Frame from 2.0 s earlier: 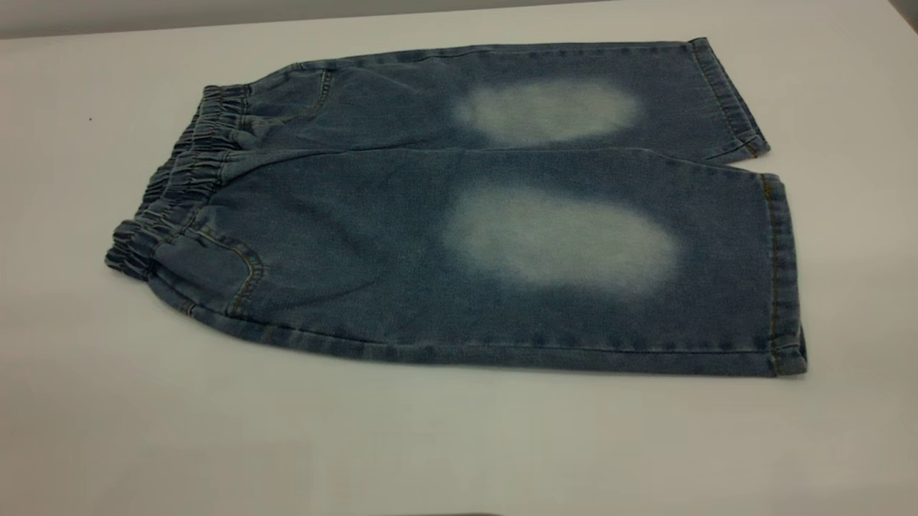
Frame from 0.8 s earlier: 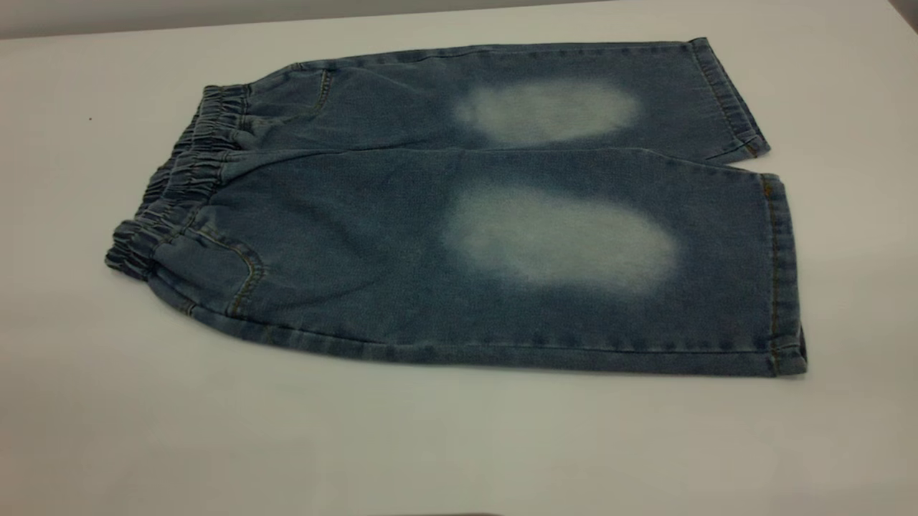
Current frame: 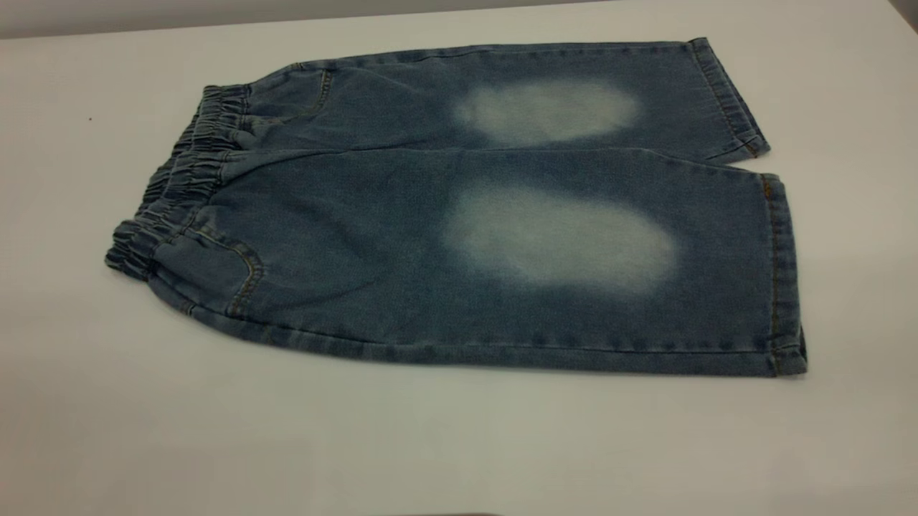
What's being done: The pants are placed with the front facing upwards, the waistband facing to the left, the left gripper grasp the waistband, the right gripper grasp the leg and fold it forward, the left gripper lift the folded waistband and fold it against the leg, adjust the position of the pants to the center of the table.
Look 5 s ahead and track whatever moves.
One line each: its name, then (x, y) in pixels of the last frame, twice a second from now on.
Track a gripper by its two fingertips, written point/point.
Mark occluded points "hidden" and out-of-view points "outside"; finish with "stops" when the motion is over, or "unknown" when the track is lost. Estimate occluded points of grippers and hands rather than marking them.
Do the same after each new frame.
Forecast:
left gripper: outside outside outside outside outside (113, 244)/(26, 269) (143, 254)/(62, 273) (164, 261)/(89, 280) (132, 252)/(102, 260) (117, 249)/(106, 254) (114, 251)/(103, 256)

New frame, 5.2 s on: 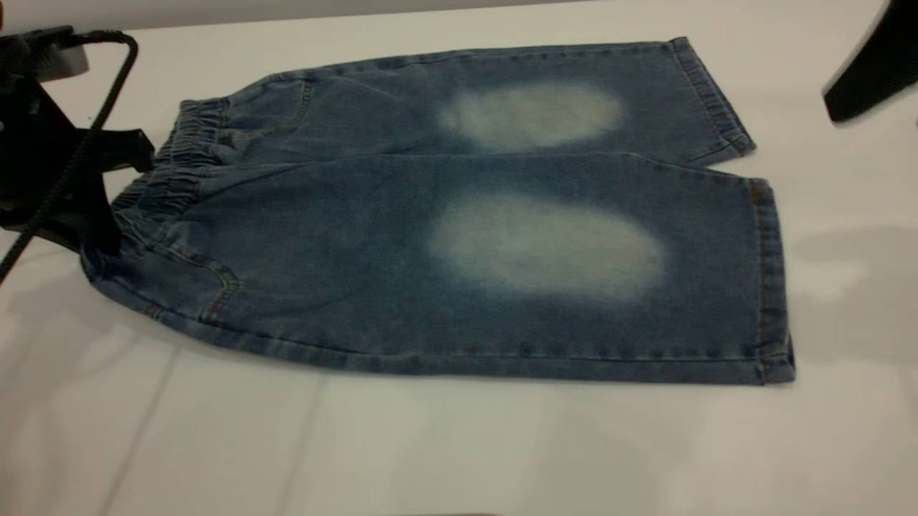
blue denim pants: (458, 218) (458, 218) (458, 218) (458, 218) (458, 218) (458, 218) (457, 220) (425, 191) (428, 140) (446, 110) (457, 97)
left gripper: (113, 252)/(102, 257) (113, 252)/(102, 257) (113, 252)/(102, 257) (113, 252)/(102, 257) (113, 252)/(102, 257) (113, 252)/(102, 257) (112, 255)/(101, 260) (109, 218)/(97, 222) (113, 139)/(100, 143) (139, 65)/(128, 69) (172, 51)/(161, 56)
right gripper: (833, 118)/(917, 103) (824, 91)/(913, 82) (687, 219)/(785, 187) (684, 321)/(783, 288) (702, 362)/(798, 334) (719, 380)/(807, 355) (751, 381)/(786, 370) (740, 243)/(753, 238) (719, 80)/(733, 75) (678, 32)/(692, 28) (645, 21)/(659, 18)

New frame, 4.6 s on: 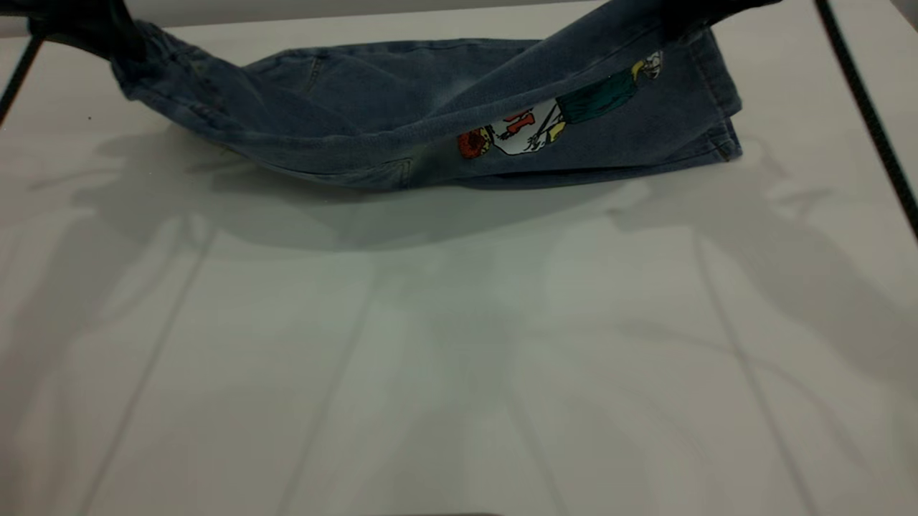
blue denim pants: (448, 107) (458, 96) (465, 90) (472, 84) (471, 90) (470, 93) (470, 94) (470, 91) (470, 83) stops
left gripper: (143, 57)/(132, 62) (176, 50)/(164, 56) (200, 43)/(189, 50) (225, 37)/(213, 44) (244, 23)/(231, 31) (265, 38)/(242, 45) (286, 59)/(252, 64) (264, 63)/(219, 68) (184, 47)/(131, 55) (200, 46)/(153, 59) (229, 49)/(196, 62)
right gripper: (671, 32)/(686, 27) (644, 20)/(658, 17) (676, 20)/(692, 18) (708, 20)/(725, 18) (701, 42)/(767, 40) (699, 48)/(779, 46) (699, 50)/(783, 49) (687, 59)/(774, 54) (662, 75)/(747, 63) (637, 84)/(722, 65) (624, 86)/(710, 64)

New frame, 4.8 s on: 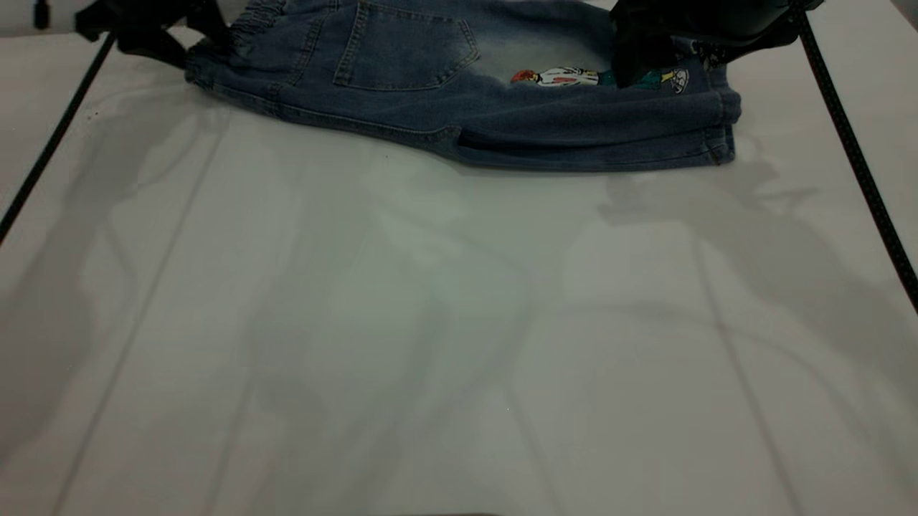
blue denim pants: (470, 80) (471, 83) (472, 85) (463, 97) (450, 110) (445, 131) (456, 140) (470, 142) (485, 144) (498, 145) (510, 145)
left gripper: (231, 50)/(191, 66) (228, 47)/(201, 58) (224, 44)/(211, 49) (223, 24)/(212, 27) (222, 0)/(211, 0) (282, 0)/(270, 0) (301, 0)/(290, 0) (352, 0)/(340, 0) (403, 0)/(391, 0) (495, 10)/(484, 11) (617, 33)/(605, 35)
right gripper: (624, 86)/(710, 64) outside outside outside (546, 153)/(620, 135) (461, 218)/(542, 187) (522, 93)/(595, 59) (554, 94)/(628, 61) (585, 94)/(661, 62) (653, 57)/(732, 29) outside

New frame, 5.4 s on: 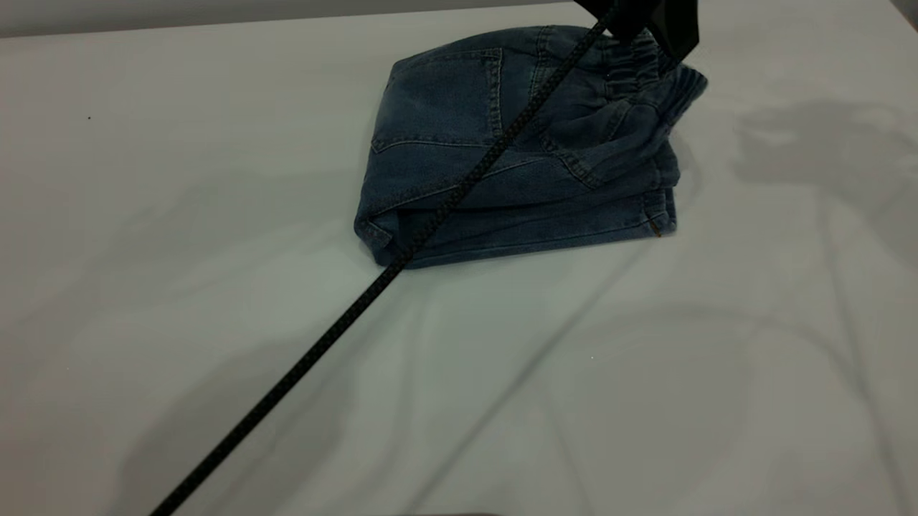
blue denim pants: (521, 146) (521, 146) (522, 148) (512, 152) (479, 164) (500, 152) (505, 150) stops
left gripper: (680, 60)/(625, 42) (570, 31)/(554, 33) (605, 115)/(572, 120) (585, 145)/(520, 134) (523, 170)/(471, 147) (552, 156)/(483, 149) (556, 151)/(483, 146) outside outside outside outside

